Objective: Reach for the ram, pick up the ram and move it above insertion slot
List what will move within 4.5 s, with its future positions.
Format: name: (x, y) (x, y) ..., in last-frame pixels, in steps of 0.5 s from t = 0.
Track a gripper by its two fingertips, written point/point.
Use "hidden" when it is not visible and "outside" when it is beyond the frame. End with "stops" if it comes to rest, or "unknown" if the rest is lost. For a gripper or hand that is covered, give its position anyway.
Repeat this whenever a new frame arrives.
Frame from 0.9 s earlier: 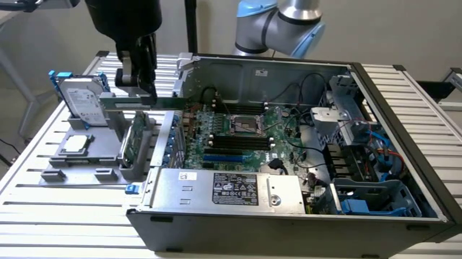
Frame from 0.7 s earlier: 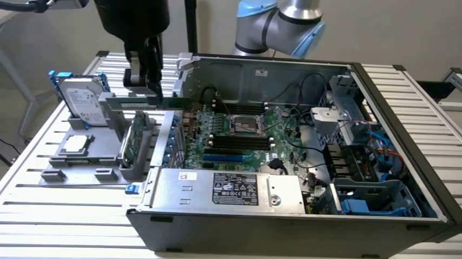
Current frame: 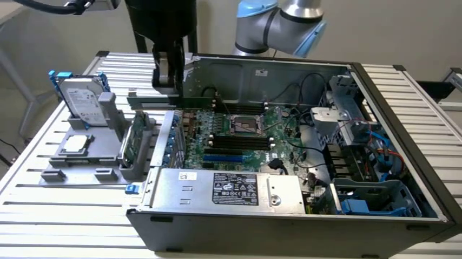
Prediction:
green RAM stick: (170, 104) (185, 104) (200, 103) (212, 102) (221, 99) (229, 97) (234, 97) (238, 96) stops
gripper: (179, 102)/(179, 103) (194, 102)/(194, 103) (208, 102)/(208, 103) (221, 102)/(222, 103) (230, 99)/(230, 100) (237, 96)/(238, 97) (243, 95)/(244, 97) (247, 96)/(248, 97) stops

